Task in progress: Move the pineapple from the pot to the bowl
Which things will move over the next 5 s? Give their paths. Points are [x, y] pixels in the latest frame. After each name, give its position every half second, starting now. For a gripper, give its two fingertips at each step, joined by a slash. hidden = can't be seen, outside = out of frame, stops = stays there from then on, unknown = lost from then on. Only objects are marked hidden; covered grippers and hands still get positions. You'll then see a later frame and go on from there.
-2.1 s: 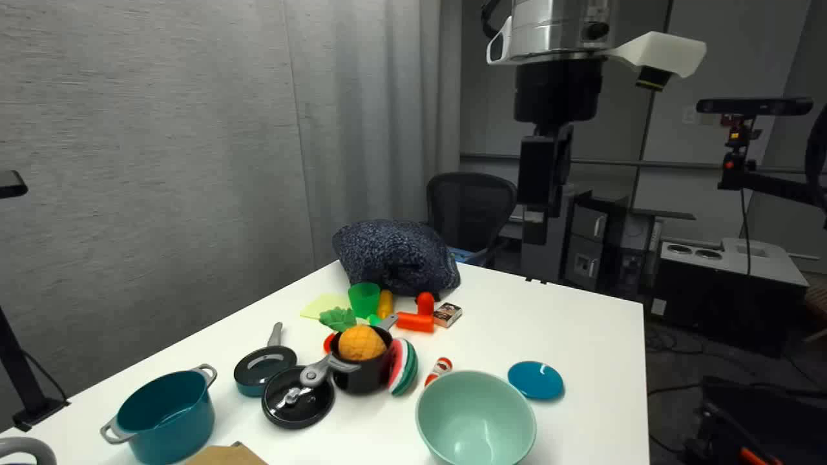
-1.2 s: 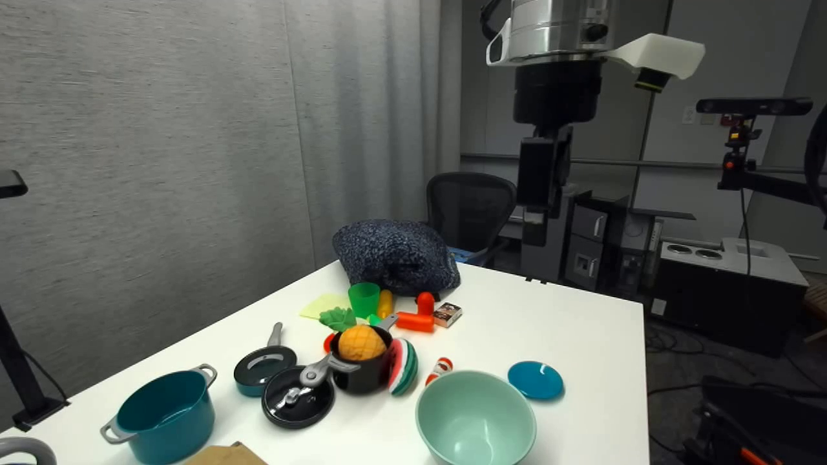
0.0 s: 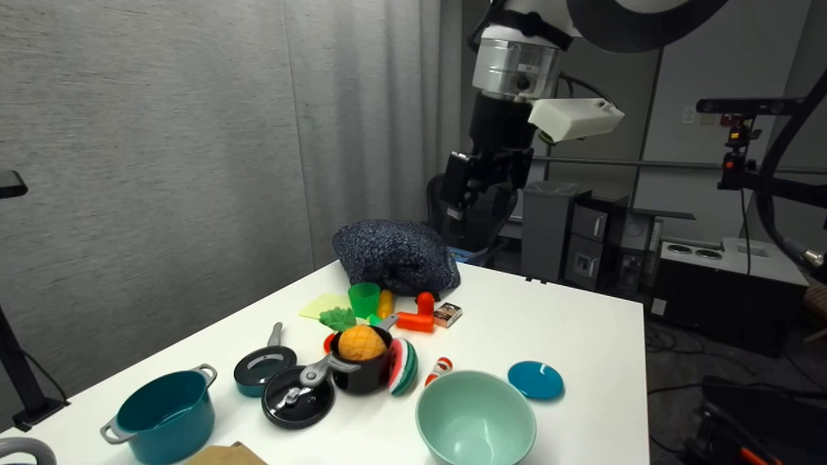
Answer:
plush pineapple: [357, 338] [357, 338] [357, 338] [357, 338] [357, 338] [357, 338] [357, 338] [357, 338] [356, 338] [351, 339] [340, 343]
gripper: [495, 217]/[457, 232] [495, 217]/[457, 232] [477, 245]/[439, 260] [446, 271]/[410, 285] [402, 295]/[364, 312] [406, 295]/[369, 312] [391, 306]/[353, 323] [389, 320]/[350, 335] [387, 327]/[351, 340] [378, 333]/[359, 340] [376, 335]/[371, 338]

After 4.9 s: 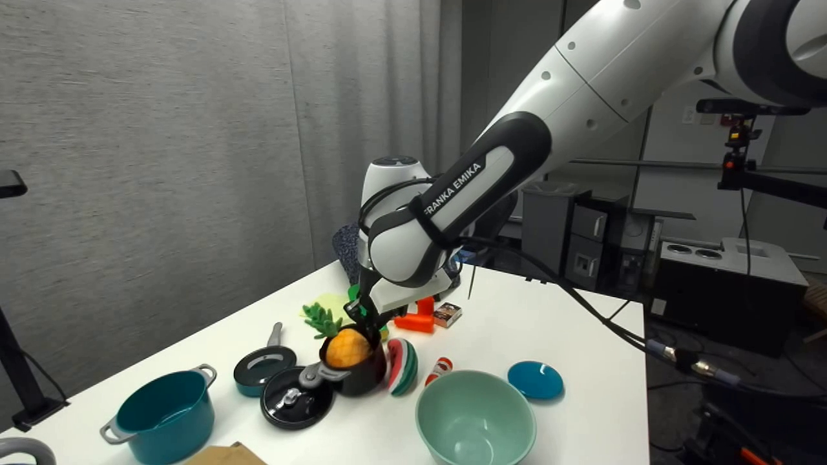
plush pineapple: [341, 341] [336, 348] [338, 347] [340, 346] [344, 342] [341, 328] [337, 313] [366, 341] [400, 362] [444, 373] [488, 384]
mint green bowl: [476, 421] [476, 421] [476, 421] [476, 421] [476, 421] [476, 421] [476, 421] [476, 421] [478, 420] [486, 417] [493, 414]
gripper: [375, 335]/[372, 337] [380, 332]/[358, 342] [377, 318]/[338, 336] [374, 329]/[334, 345] [368, 340]/[342, 349] [353, 339]/[347, 340] [348, 299]/[344, 301] [351, 303]/[347, 305] [415, 347]/[413, 350] [457, 372]/[455, 376] [493, 366]/[490, 378]

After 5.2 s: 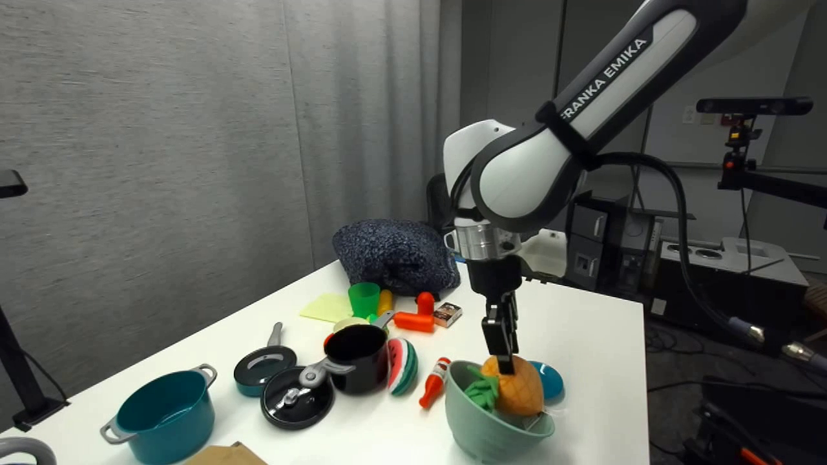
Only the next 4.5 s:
plush pineapple: [505, 389] [505, 385] [482, 380] [485, 381] [488, 382] [480, 383] [470, 384] [462, 391] [461, 420] [461, 424]
mint green bowl: [496, 413] [503, 396] [474, 384] [480, 387] [485, 391] [476, 397] [464, 403] [456, 410] [461, 420] [461, 421]
gripper: [512, 352]/[508, 371] [531, 322]/[524, 349] [525, 317]/[514, 341] [444, 340]/[421, 363] [442, 323]/[436, 328] [469, 343]/[469, 343] [467, 355]/[466, 355] [412, 408]/[411, 408] [383, 436]/[382, 437] [388, 347]/[388, 347]

